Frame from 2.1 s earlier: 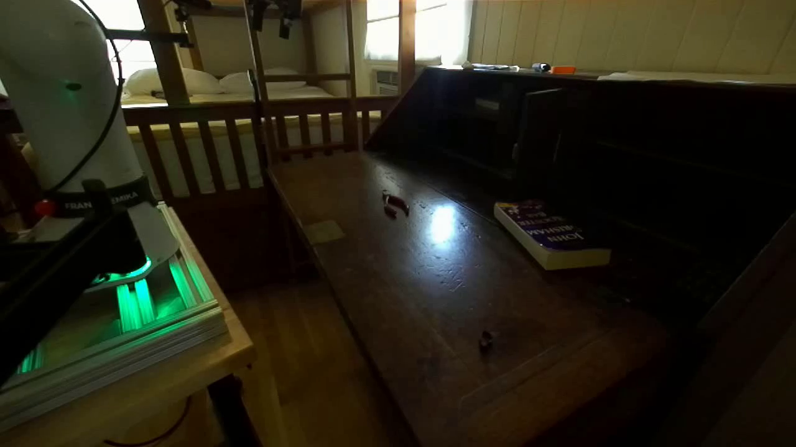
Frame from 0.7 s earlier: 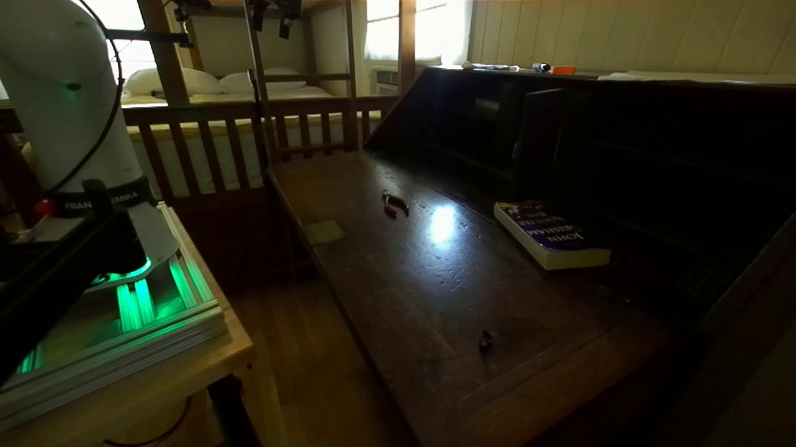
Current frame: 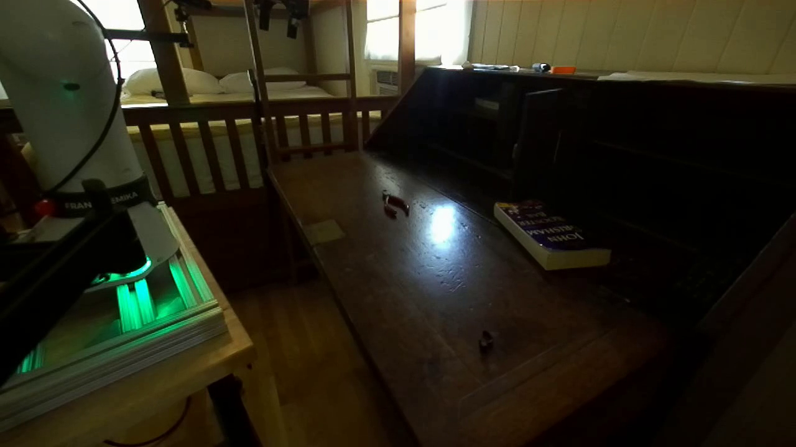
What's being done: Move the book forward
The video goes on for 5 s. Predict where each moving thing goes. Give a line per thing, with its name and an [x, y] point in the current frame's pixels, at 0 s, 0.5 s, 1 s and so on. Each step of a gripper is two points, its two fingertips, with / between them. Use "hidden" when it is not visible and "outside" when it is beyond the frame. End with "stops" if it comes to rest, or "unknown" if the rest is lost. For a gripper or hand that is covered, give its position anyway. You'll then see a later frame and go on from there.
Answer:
gripper: [293, 37]/[267, 30] [336, 46]/[300, 41] [382, 55]/[346, 52] [408, 54]/[378, 47] [436, 73]/[415, 64] [438, 74]/[418, 65] [512, 75]/[495, 66] [570, 124]/[563, 107] [577, 175]/[581, 156] [594, 191]/[590, 171] [591, 219]/[578, 198]

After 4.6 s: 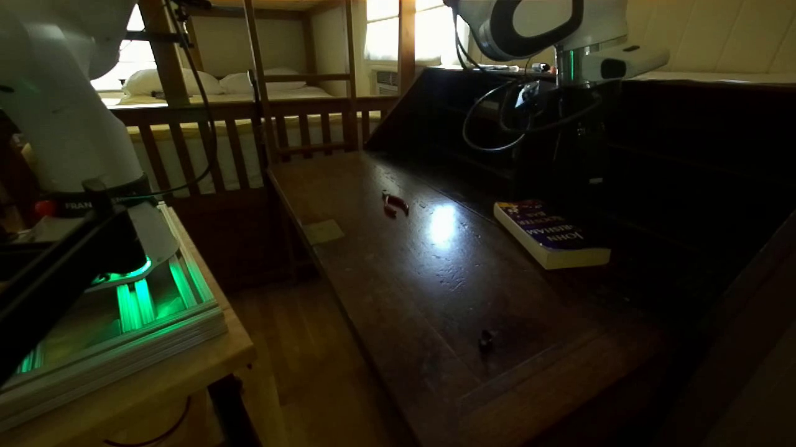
purple paperback book: [549, 233] [549, 233] [548, 234] [541, 237] [516, 242] [479, 246] [451, 251] [434, 255] [417, 260] stops
gripper: [595, 196]/[589, 177] [591, 222]/[576, 200] [584, 230]/[562, 209] [569, 245]/[544, 222] [541, 250]/[518, 225] [494, 257]/[479, 229] [434, 274]/[433, 240] [403, 280]/[419, 244] [409, 267]/[432, 233] [436, 154]/[452, 128] [485, 74]/[469, 58]

